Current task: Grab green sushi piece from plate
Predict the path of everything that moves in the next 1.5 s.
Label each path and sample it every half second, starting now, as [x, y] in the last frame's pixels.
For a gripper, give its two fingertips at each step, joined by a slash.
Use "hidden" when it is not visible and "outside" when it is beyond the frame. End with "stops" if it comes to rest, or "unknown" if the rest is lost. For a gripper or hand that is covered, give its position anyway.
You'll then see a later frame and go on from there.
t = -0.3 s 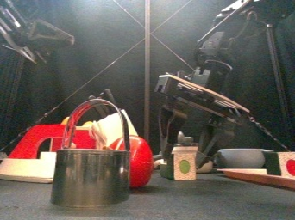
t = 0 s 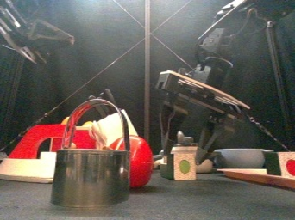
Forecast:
right gripper: [166, 159]/[198, 164] [226, 145]/[260, 147] [267, 152]/[274, 156] [263, 163]/[272, 167]

